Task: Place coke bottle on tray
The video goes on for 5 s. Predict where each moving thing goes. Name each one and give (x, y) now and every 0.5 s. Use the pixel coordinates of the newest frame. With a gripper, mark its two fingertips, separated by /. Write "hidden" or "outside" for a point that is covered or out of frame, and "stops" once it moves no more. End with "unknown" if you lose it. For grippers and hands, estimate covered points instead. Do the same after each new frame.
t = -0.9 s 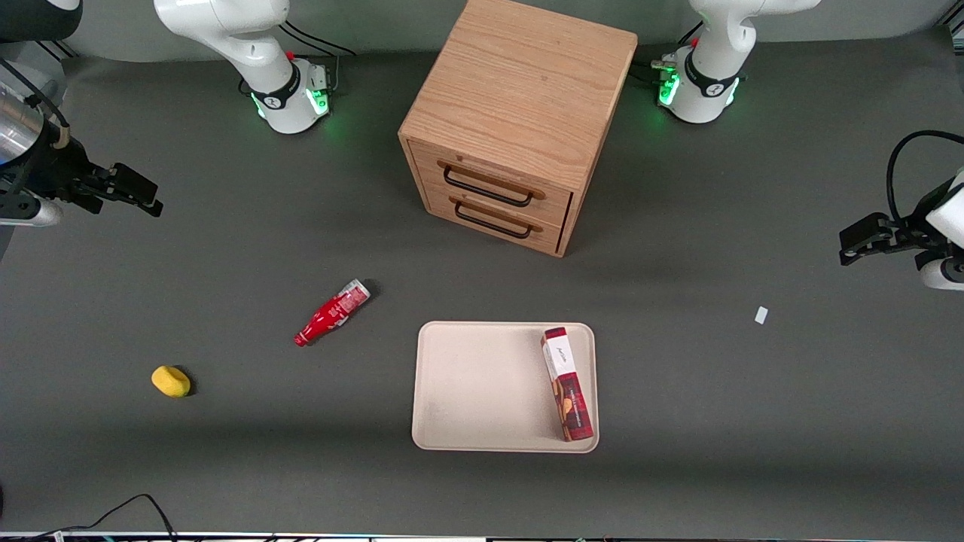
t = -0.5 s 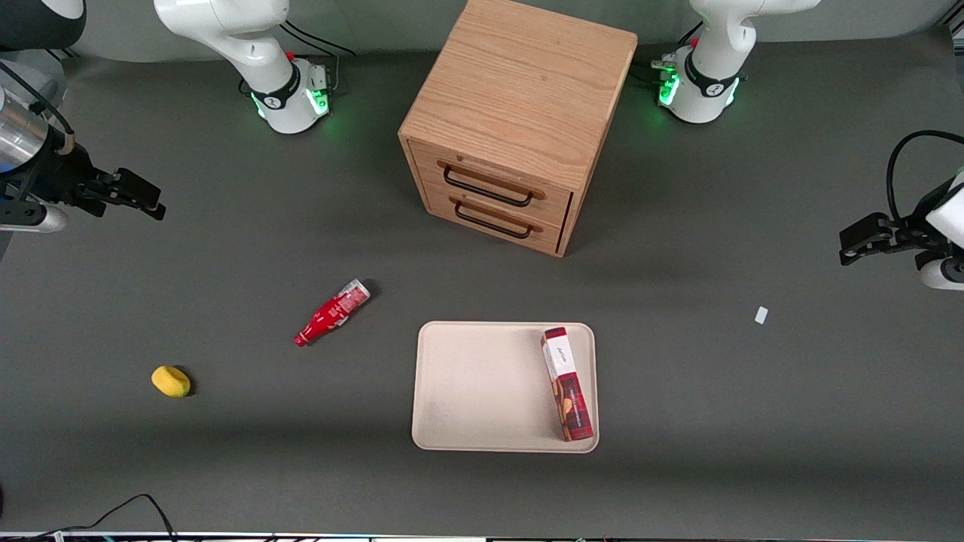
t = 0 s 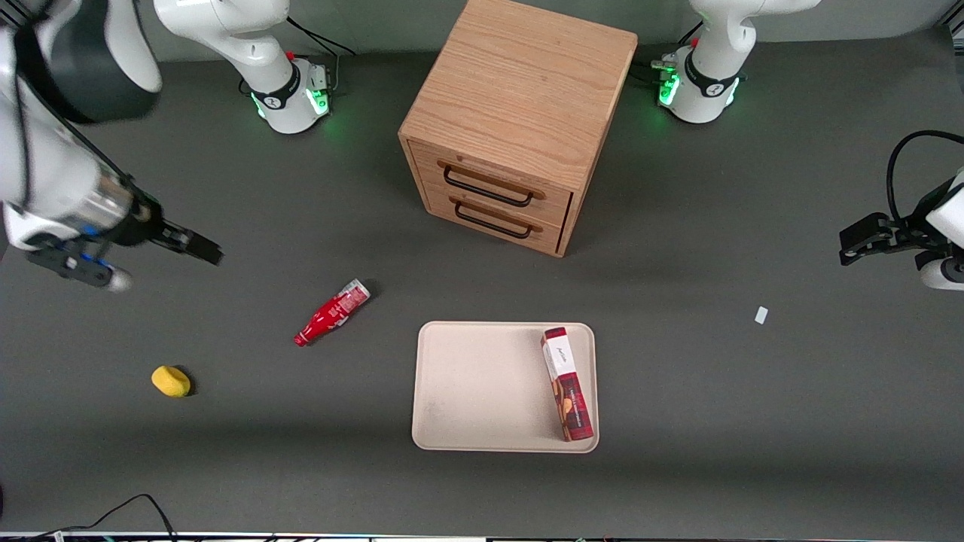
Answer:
red coke bottle: (334, 312) (334, 312) (334, 312) (335, 313) (333, 315) (311, 328) (318, 356) (397, 386) (430, 385) (441, 385) (457, 385)
gripper: (173, 243)/(218, 260) (277, 283)/(307, 313) (311, 298)/(332, 328) (326, 306)/(344, 334) (331, 314)/(342, 332) (303, 323)/(320, 341) (292, 358)/(319, 367) (395, 397)/(422, 395) (425, 388)/(449, 387) (427, 393)/(456, 392) (422, 395)/(462, 392)

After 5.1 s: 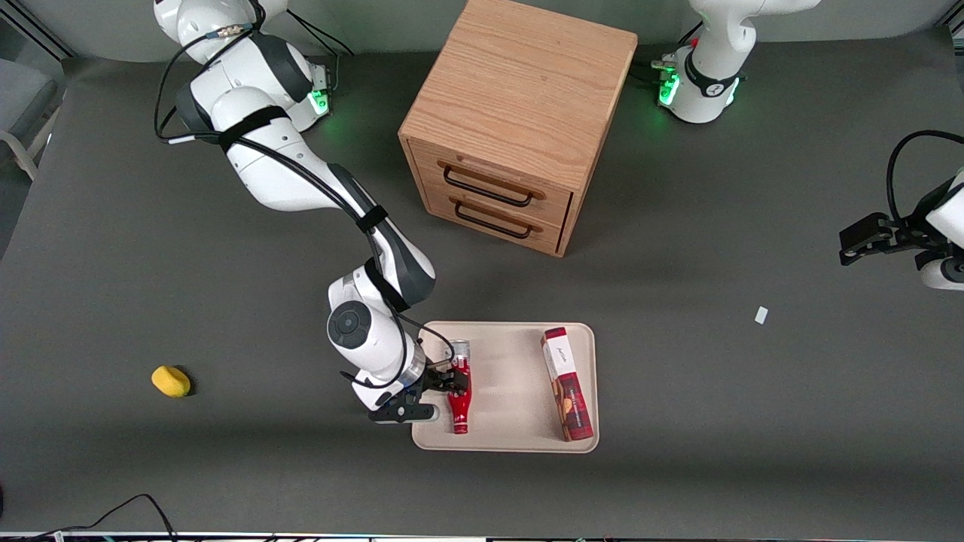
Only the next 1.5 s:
red coke bottle: (459, 385) (470, 384) (480, 384) (478, 384)
gripper: (422, 395)/(462, 393) (390, 407)/(432, 406) (239, 375)/(286, 379) (143, 308)/(194, 314)

